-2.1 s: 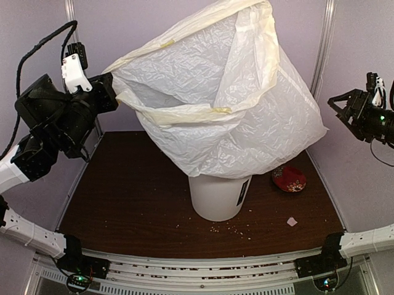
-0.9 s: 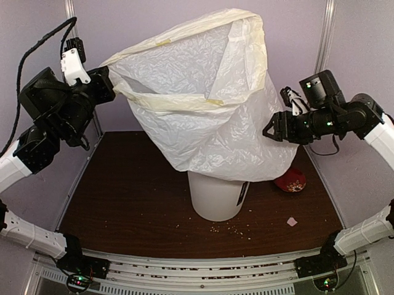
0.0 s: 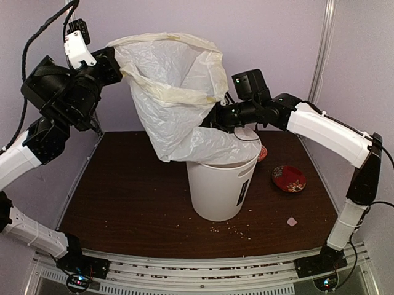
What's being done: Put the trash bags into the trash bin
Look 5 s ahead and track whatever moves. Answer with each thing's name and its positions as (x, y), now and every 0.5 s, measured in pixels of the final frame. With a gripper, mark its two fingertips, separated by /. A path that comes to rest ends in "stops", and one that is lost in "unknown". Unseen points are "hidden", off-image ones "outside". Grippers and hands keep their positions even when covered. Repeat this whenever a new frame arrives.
white plastic trash bag: (183, 101) (188, 104) (201, 104) (205, 99) (200, 98) (198, 106) (201, 109) (205, 107) (208, 104) (207, 108) (207, 114)
robot's left gripper: (112, 48)/(112, 48) (128, 45)/(128, 45) (158, 41)/(158, 41) (169, 22)/(169, 22) (172, 30)/(172, 30) (168, 48)/(168, 48) (172, 59)/(172, 59) (192, 47)/(192, 47) (201, 40)/(201, 40) (204, 43)/(204, 43) (191, 73)/(191, 73)
robot's right gripper: (190, 121)/(200, 126) (196, 119)/(206, 125) (225, 101)/(235, 107) (236, 122)/(246, 125) (213, 149)/(221, 149) (225, 130)/(236, 131) (248, 135)/(257, 134) (221, 154)/(232, 144) (208, 155)/(218, 145) (217, 148)/(217, 148) (236, 149)/(237, 148)

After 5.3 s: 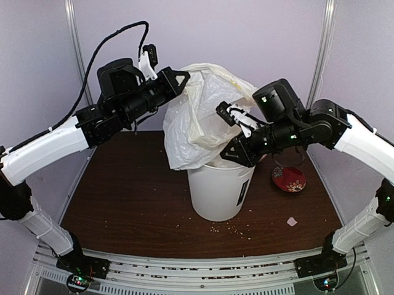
white plastic trash bag: (206, 119) (210, 119) (213, 121) (209, 123) (202, 121) (196, 120) (197, 119) (210, 115) (214, 117) (210, 125) (205, 145)
white trash bin: (220, 174) (216, 174) (211, 173) (207, 173) stops
robot's left gripper: (188, 75)/(188, 75) (217, 66)/(217, 66) (241, 69)/(241, 69) (219, 72)/(219, 72) (165, 72)/(165, 72) (147, 111)/(147, 111) (151, 108)/(151, 108) (189, 103)/(189, 103) (191, 110)/(191, 110) (156, 107)/(156, 107) (148, 173)/(148, 173)
robot's right gripper: (222, 154)/(226, 151) (278, 125)/(286, 124) (260, 158)/(267, 159) (240, 160)/(245, 160) (250, 119)/(259, 123) (237, 117)/(248, 123) (227, 115)/(230, 118) (258, 85)/(258, 85) (258, 99)/(258, 99) (263, 122)/(263, 122) (260, 152)/(260, 152)

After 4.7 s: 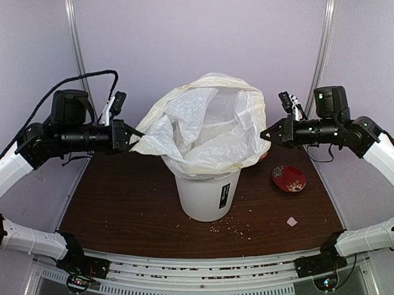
white plastic trash bag: (206, 130) (204, 158) (205, 155) (203, 157) (201, 158) (201, 158) (201, 158) (202, 158) (203, 155) (205, 147) (203, 146)
robot's left gripper: (146, 138)/(146, 138) (149, 168)/(149, 168) (158, 152)/(158, 152) (128, 138)/(143, 142) (132, 148)/(143, 160) (136, 136)/(145, 157) (136, 132)/(144, 160) (156, 148)/(160, 170) (162, 144)/(162, 144) (170, 121)/(170, 121) (180, 125)/(180, 125)
robot's right gripper: (261, 135)/(261, 136) (262, 160)/(262, 160) (261, 157)/(262, 157) (271, 140)/(279, 142) (265, 155)/(274, 150) (263, 154)/(273, 144) (254, 152)/(263, 142) (250, 149)/(257, 142) (252, 139)/(253, 138) (250, 116)/(250, 116) (234, 123)/(234, 123)

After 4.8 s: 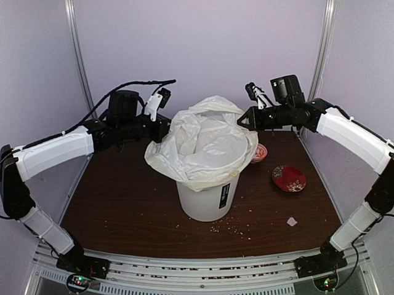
white plastic trash bag: (204, 146) (203, 146) (202, 152) (202, 158) (202, 162) (203, 162) (203, 163) (203, 164) (201, 165) (200, 168) (200, 171)
robot's left gripper: (176, 125)/(176, 125) (182, 130)/(182, 130) (181, 155)/(181, 155) (168, 163)/(169, 163) (153, 175)/(155, 175) (122, 145)/(130, 150) (170, 185)/(171, 199) (171, 193)/(173, 210) (165, 181)/(169, 199) (170, 206)/(175, 220) (163, 219)/(168, 232)
robot's right gripper: (239, 122)/(239, 122) (233, 130)/(233, 130) (233, 157)/(233, 158) (236, 164)/(236, 164) (245, 167)/(249, 168) (269, 146)/(275, 148) (244, 171)/(249, 165) (241, 185)/(246, 176) (237, 182)/(244, 168) (239, 203)/(244, 193) (239, 202)/(245, 194)

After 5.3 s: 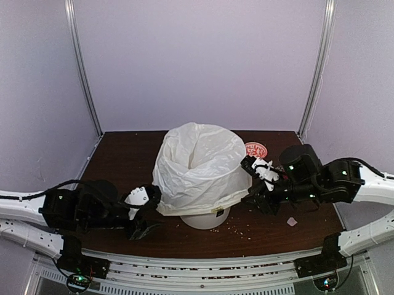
white plastic trash bag: (201, 171) (201, 171) (201, 171) (201, 171) (202, 172) (204, 173) (204, 174) (204, 176) (204, 177) (205, 178) (228, 193)
white trash bin: (205, 178) (205, 178) (205, 178) (205, 178) (205, 178) (205, 178) (205, 178) (205, 178) (205, 178) (207, 179) (230, 191)
robot's left gripper: (156, 206)/(163, 222) (125, 132)/(141, 137) (139, 179)/(148, 170) (151, 187)/(155, 177) (163, 178)/(163, 178) (168, 189)/(168, 189) (166, 193)/(166, 193) (159, 193)/(163, 191) (138, 178)/(151, 173) (165, 154)/(173, 152) (201, 174)/(208, 175)
robot's right gripper: (243, 200)/(249, 191) (269, 132)/(279, 134) (252, 158)/(261, 164) (246, 167)/(252, 171) (247, 173)/(247, 173) (251, 188)/(251, 188) (247, 190)/(247, 190) (252, 188)/(256, 191) (266, 130)/(274, 134) (224, 116)/(228, 116) (220, 134)/(222, 134)

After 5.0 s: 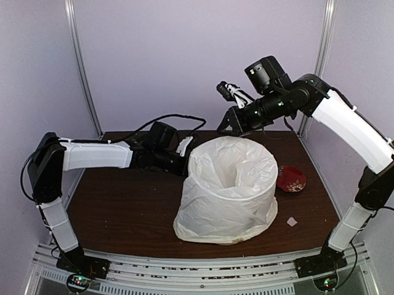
white plastic trash bag: (227, 193) (232, 195) (232, 195) (231, 195) (231, 195) (231, 195) (227, 194) (225, 192) (223, 191) (217, 190) (218, 190)
robot's left gripper: (199, 172)/(207, 173) (183, 173)/(193, 174) (150, 174)/(160, 172) (149, 176)/(159, 175) (151, 179)/(160, 178) (152, 179)/(162, 178) (151, 180)/(161, 179) (152, 178)/(162, 176) (152, 173)/(162, 171) (151, 147)/(161, 146) (150, 139)/(160, 137)
robot's right gripper: (218, 132)/(221, 132) (233, 148)/(233, 148) (233, 177)/(233, 177) (232, 188)/(232, 187) (236, 199)/(236, 199) (227, 208)/(228, 208) (229, 223)/(229, 223) (228, 231)/(228, 231) (227, 231)/(227, 231) (220, 217)/(220, 216) (216, 199)/(217, 198)

